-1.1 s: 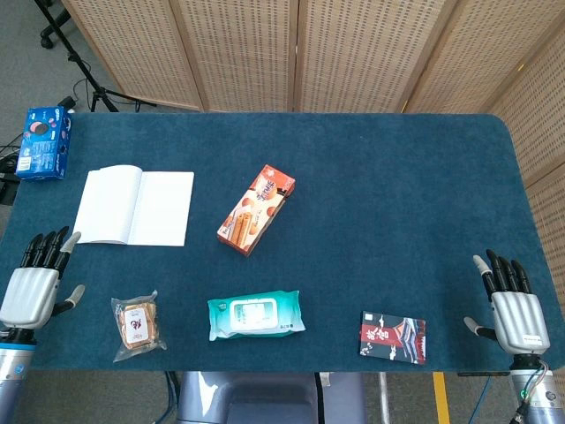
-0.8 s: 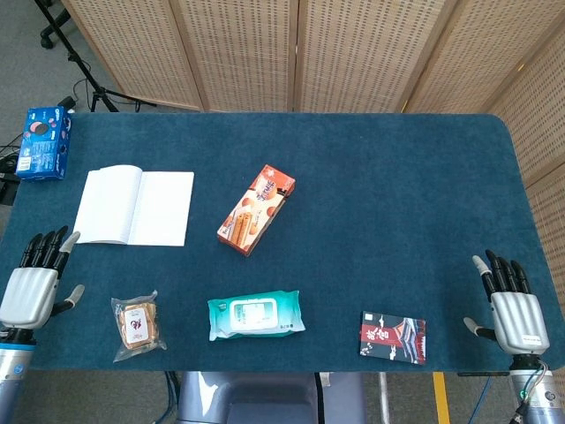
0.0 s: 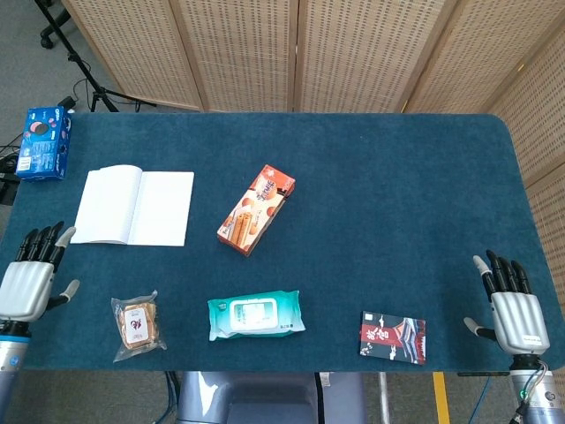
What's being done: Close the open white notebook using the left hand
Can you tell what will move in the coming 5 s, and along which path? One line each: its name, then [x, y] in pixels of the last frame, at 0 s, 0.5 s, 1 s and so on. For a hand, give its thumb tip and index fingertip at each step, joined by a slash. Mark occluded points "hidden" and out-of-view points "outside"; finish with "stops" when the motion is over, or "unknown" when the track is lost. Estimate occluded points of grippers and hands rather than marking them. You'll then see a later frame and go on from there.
white notebook: [133, 207] [133, 207] [133, 207] [133, 207] [133, 207] [133, 207] [133, 207] [133, 207] [138, 201] [139, 194] [146, 190]
left robot hand: [77, 282]/[73, 229] [59, 259]/[61, 208] [83, 250]/[88, 201] [89, 247]/[98, 201] [99, 247]/[109, 201] [99, 248]/[111, 199] [99, 246]/[112, 198] [99, 245]/[112, 197] [102, 238]/[116, 196] [105, 233]/[121, 192] [117, 226]/[133, 186]

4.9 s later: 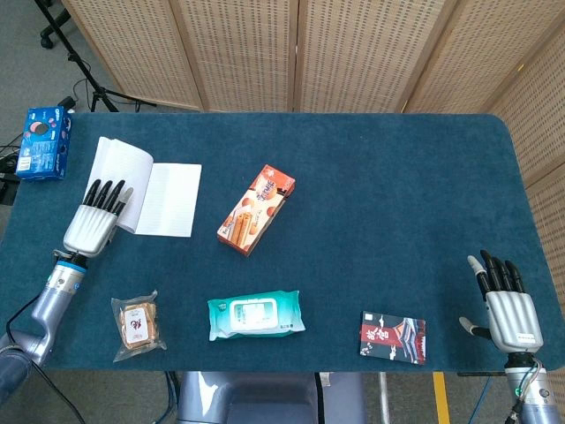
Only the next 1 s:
white notebook: [143, 190] [159, 189] [169, 197]
left robot hand: [115, 228]/[132, 188] [124, 220]/[139, 179] [132, 215]/[144, 178]

